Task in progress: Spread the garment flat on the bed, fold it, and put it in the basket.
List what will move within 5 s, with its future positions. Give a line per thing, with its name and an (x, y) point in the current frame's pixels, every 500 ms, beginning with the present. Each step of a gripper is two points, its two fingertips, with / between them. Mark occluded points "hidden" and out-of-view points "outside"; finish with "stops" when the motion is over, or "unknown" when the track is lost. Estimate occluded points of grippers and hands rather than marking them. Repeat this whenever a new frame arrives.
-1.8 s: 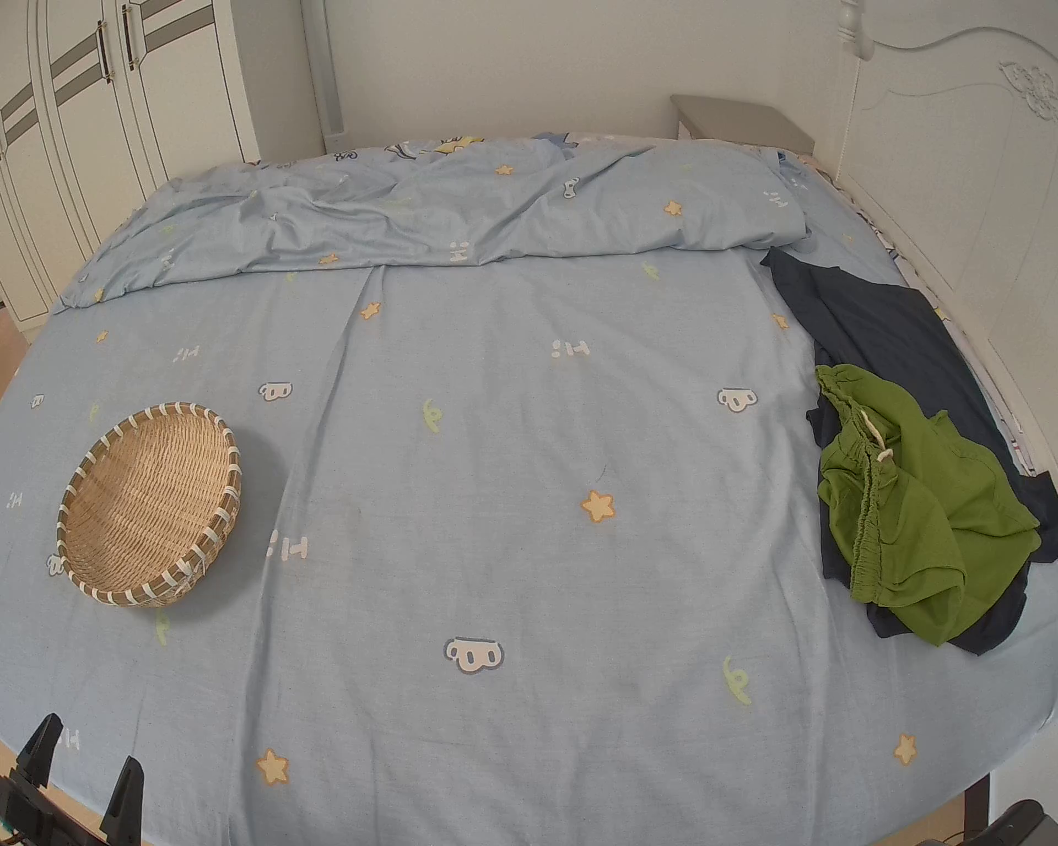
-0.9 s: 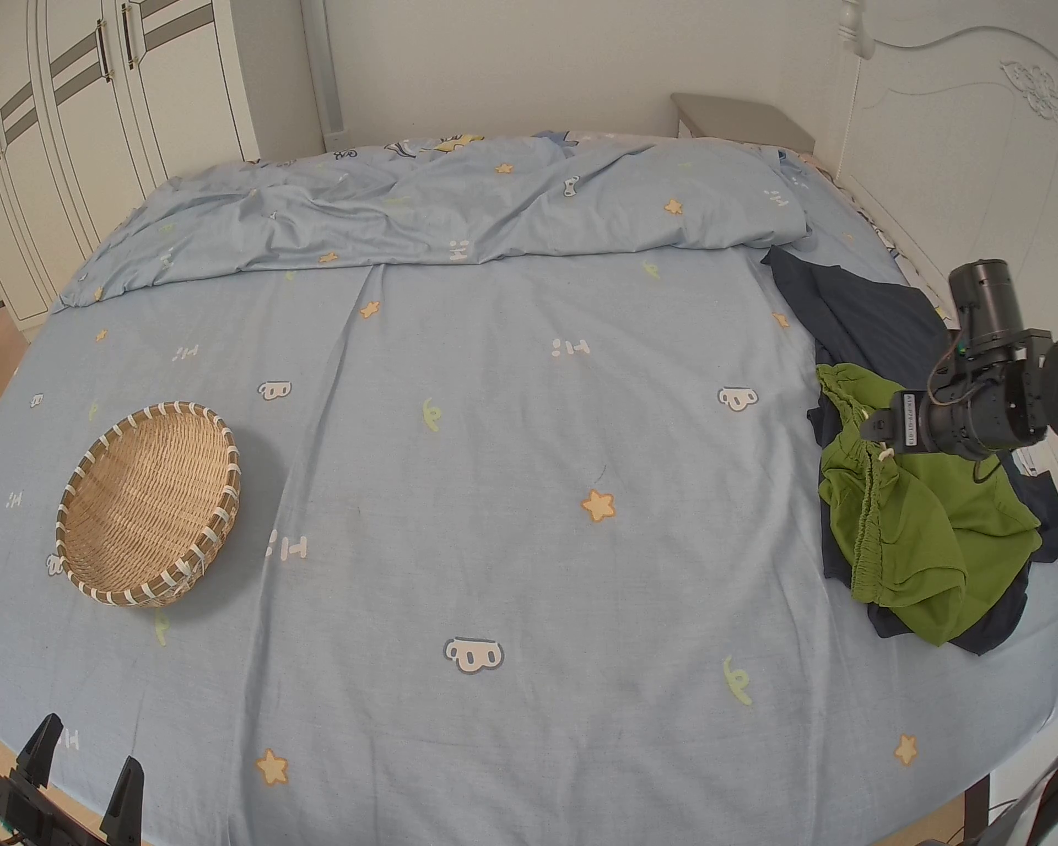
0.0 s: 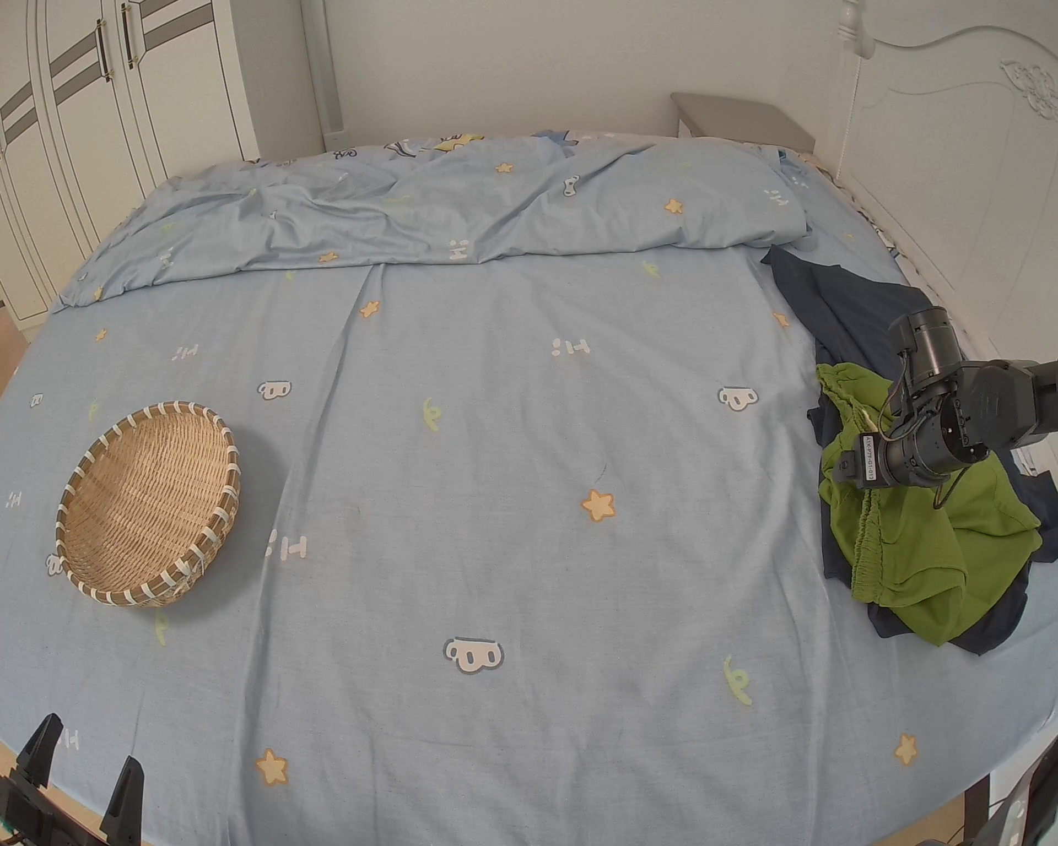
green shorts: (917, 509) (917, 509) (904, 497) (819, 514) (697, 558) (638, 587) (625, 597) stops
robot's left gripper: (53, 711)/(128, 755) (53, 711)/(128, 755) (53, 711)/(128, 755) (53, 711)/(128, 756) (54, 711)/(128, 756) (54, 711)/(129, 756) (47, 706)/(120, 752) (40, 626)/(73, 683) (247, 630)/(281, 654) (349, 678)/(379, 684) (381, 688)/(412, 679)
robot's right gripper: (832, 477)/(902, 470) (850, 472)/(858, 471) (828, 432)/(836, 433) (687, 396)/(698, 400) (478, 390)/(493, 393) (414, 473)/(454, 476) (395, 493)/(521, 498) (538, 394)/(647, 433) (703, 400)/(780, 454) (810, 487)/(854, 509) (833, 486)/(871, 507)

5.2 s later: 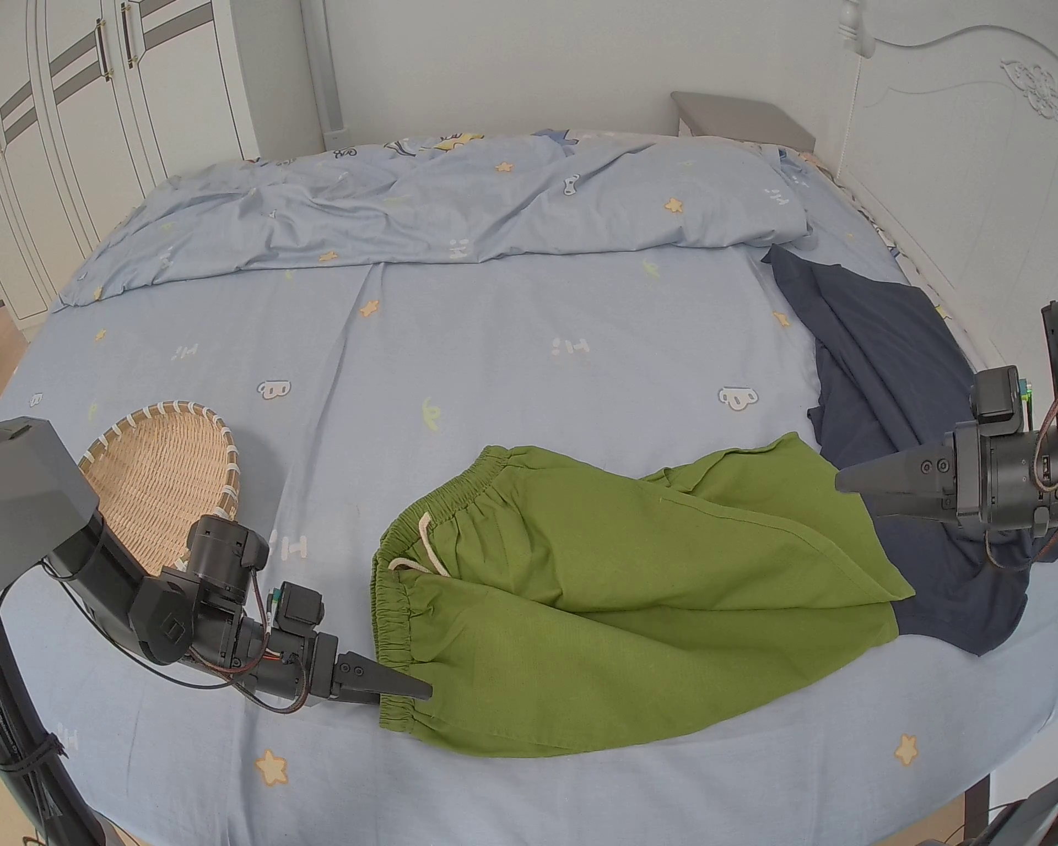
green shorts: (625, 597) (608, 597) (592, 597) (581, 601) (571, 605) (562, 608) (562, 608) (562, 608) (559, 605) (547, 636) (534, 659)
robot's left gripper: (390, 693)/(422, 685) (408, 690)/(411, 689) (327, 668)/(330, 664) (303, 683)/(306, 680) (291, 678)/(293, 674) (291, 676)/(294, 673) (291, 674)/(293, 670) (289, 671)/(292, 667) (283, 668)/(285, 664) (254, 694)/(256, 690) (233, 727)/(236, 724)
robot's right gripper: (834, 484)/(872, 505) (833, 486)/(871, 507) (824, 519)/(858, 543) (832, 642)/(865, 649) (811, 689)/(844, 691) (790, 711)/(825, 711) (777, 700)/(806, 702) (776, 696)/(803, 700) (795, 695)/(797, 695) (794, 735)/(797, 735) (797, 750)/(799, 749)

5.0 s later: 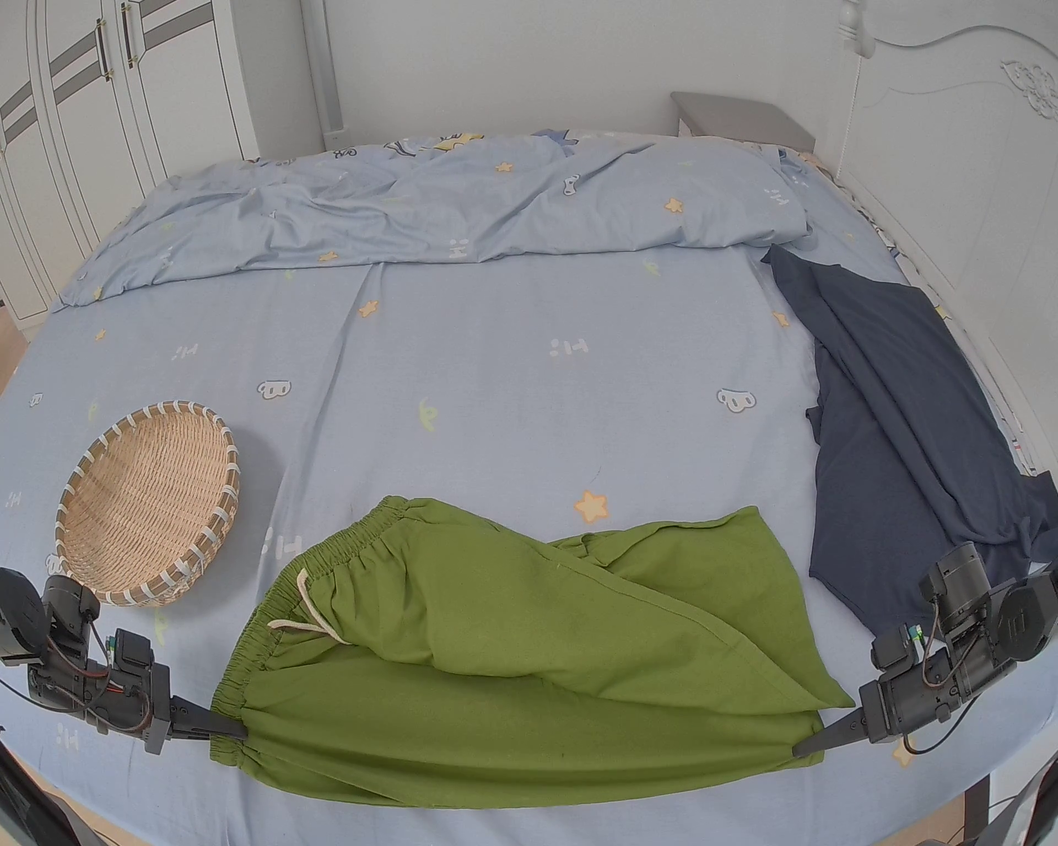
robot's left gripper: (233, 727)/(236, 724) (234, 744)/(246, 731) (217, 738)/(242, 707) (178, 614)/(214, 584) (259, 482)/(309, 447) (336, 523)/(390, 491) (353, 529)/(403, 500) (387, 522)/(392, 519) (351, 481)/(355, 478) (345, 475)/(349, 471) (345, 475)/(349, 471)
robot's right gripper: (797, 750)/(799, 749) (788, 765)/(798, 763) (785, 746)/(819, 741) (843, 637)/(872, 639) (849, 552)/(878, 551) (833, 563)/(863, 558) (831, 566)/(861, 561) (832, 564)/(862, 559) (842, 571)/(874, 572) (815, 605)/(850, 602) (795, 633)/(830, 628)

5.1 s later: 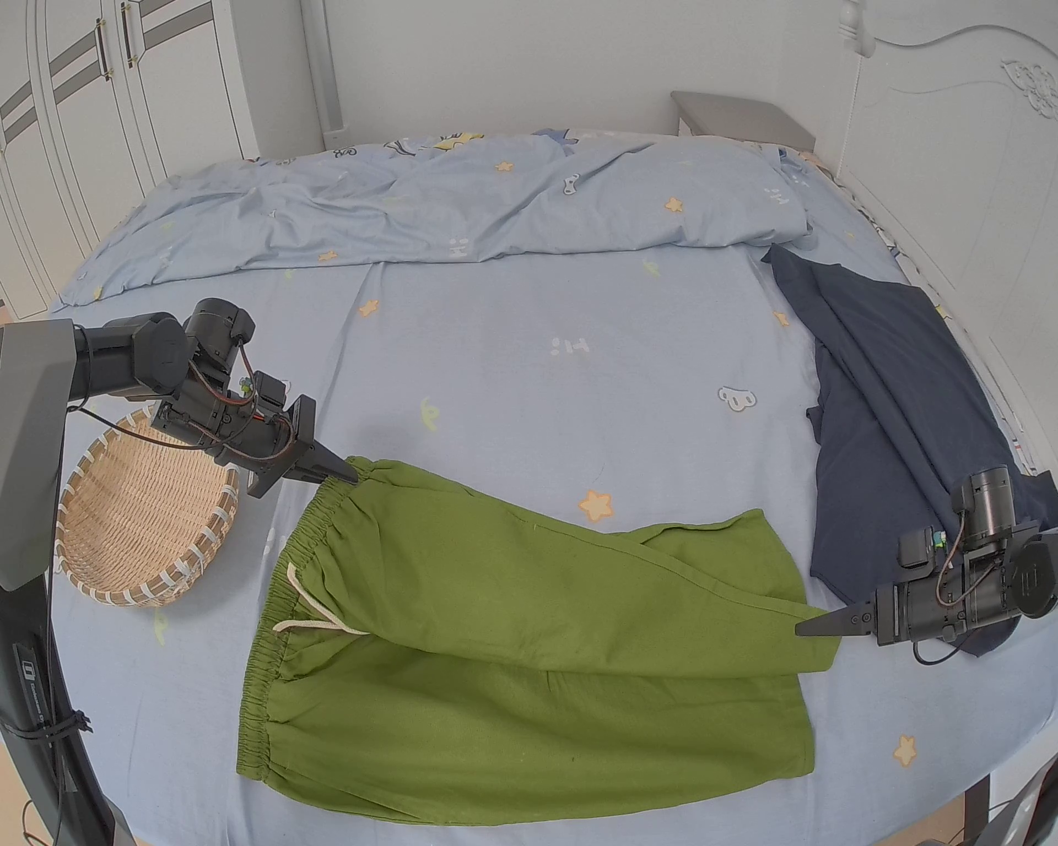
green shorts: (524, 653) (524, 653) (529, 648) (536, 610) (539, 578) (531, 574) (527, 566) (524, 562) (522, 560) (522, 568) (521, 577)
robot's left gripper: (345, 475)/(349, 472) (345, 477)/(349, 473) (332, 478)/(336, 475) (298, 446)/(302, 443) (283, 422)/(287, 419) (276, 406)/(280, 404) (279, 409)/(283, 407) (281, 403)/(285, 401) (284, 407)/(288, 405) (272, 419)/(317, 395) (278, 407)/(324, 378)
robot's right gripper: (794, 631)/(828, 627) (805, 633)/(808, 632) (829, 552)/(832, 553) (856, 427)/(859, 428) (856, 387)/(859, 388) (787, 354)/(791, 356) (742, 318)/(746, 319) (732, 302)/(737, 303) (718, 329)/(723, 330) (692, 342)/(740, 351) (709, 328)/(761, 346)

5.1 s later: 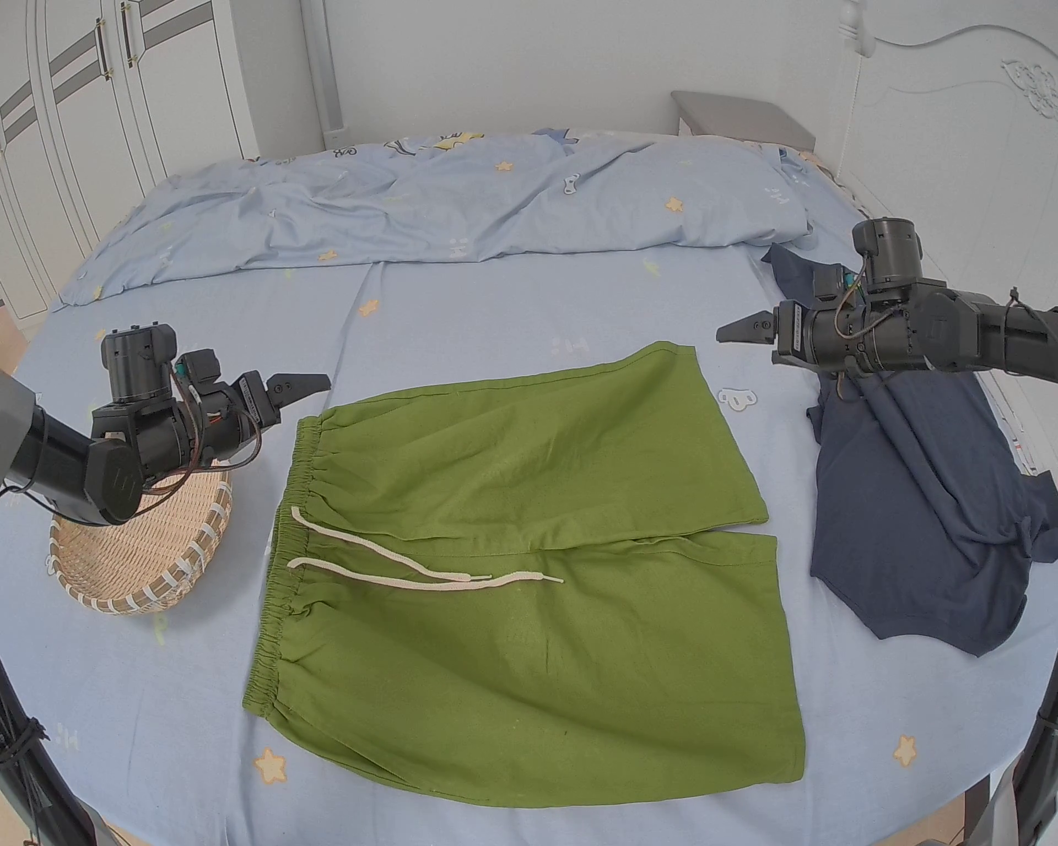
robot's left gripper: (274, 411)/(320, 379) (246, 546)/(281, 504) (251, 718)/(280, 700) (264, 738)/(298, 728) (257, 694)/(288, 681) (278, 680)/(281, 678) (265, 711)/(268, 708) stops
robot's right gripper: (716, 341)/(769, 361) (763, 483)/(815, 500) (789, 607)/(837, 608) (795, 597)/(841, 598) (792, 598)/(839, 599) (787, 603)/(835, 604) (785, 698)/(834, 690) (762, 748)/(806, 737) (747, 775)/(787, 766) (735, 760)/(774, 754) (767, 772)/(770, 771)

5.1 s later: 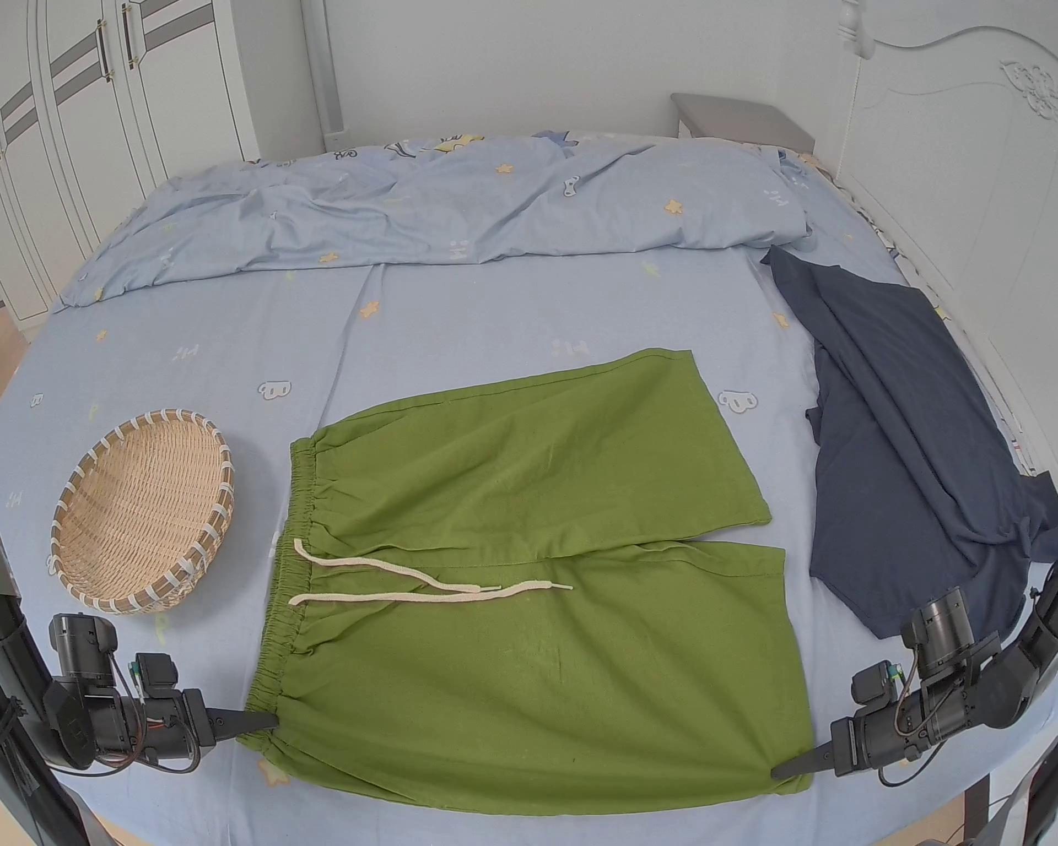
green shorts: (524, 590) (533, 614) (537, 608) (532, 550) (532, 511) (530, 500) (526, 493) (524, 494) (521, 498) stops
robot's left gripper: (267, 718)/(269, 716) (268, 773)/(271, 770) (255, 761)/(257, 757) (227, 633)/(228, 626) (233, 525)/(235, 516) (260, 488)/(262, 480) (263, 479)/(266, 471) (263, 476)/(266, 469) (262, 491)/(273, 460) (270, 506)/(297, 437) (294, 454)/(316, 377)
robot's right gripper: (771, 776)/(774, 775) (801, 822)/(804, 821) (807, 771)/(810, 771) (826, 558)/(829, 559) (782, 385)/(785, 388) (741, 336)/(744, 340) (727, 349)/(730, 352) (710, 354)/(713, 356) (690, 368)/(702, 377) (666, 366)/(712, 399) (666, 363)/(712, 397)

